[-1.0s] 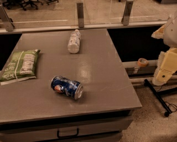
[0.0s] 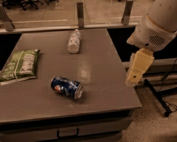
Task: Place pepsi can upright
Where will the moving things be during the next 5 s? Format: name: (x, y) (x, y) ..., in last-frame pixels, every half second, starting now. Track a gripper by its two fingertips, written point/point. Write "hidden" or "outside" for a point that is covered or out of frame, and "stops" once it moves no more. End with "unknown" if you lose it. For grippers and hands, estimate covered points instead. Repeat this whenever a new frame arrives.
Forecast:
blue Pepsi can: (67, 87) (67, 87) (67, 87) (67, 87) (67, 87) (67, 87) (67, 87) (66, 88) (65, 90) (67, 81) (66, 75)
robot gripper: (129, 85)/(128, 42) (100, 91)/(105, 48) (90, 93)/(99, 50) (79, 94)/(90, 53) (70, 97)/(82, 56) (61, 101)/(76, 60) (52, 105)/(69, 64) (56, 102)/(67, 75) (57, 101)/(64, 81) (58, 90)/(65, 73) (55, 82)/(62, 67)

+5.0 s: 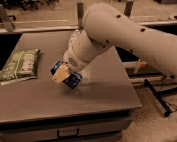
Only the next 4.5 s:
blue Pepsi can: (66, 75) (63, 71) (68, 68) (73, 70) (75, 72) (77, 74) (77, 76) (78, 76) (80, 75) (80, 75)
robot gripper: (55, 82)/(62, 67) (52, 75)/(58, 61) (59, 70)/(62, 58) (65, 75)/(67, 60) (68, 78)/(70, 62) (69, 81)/(71, 65) (70, 83)/(72, 66) (74, 92)/(77, 64) (84, 101)/(87, 60) (91, 100)/(95, 60)

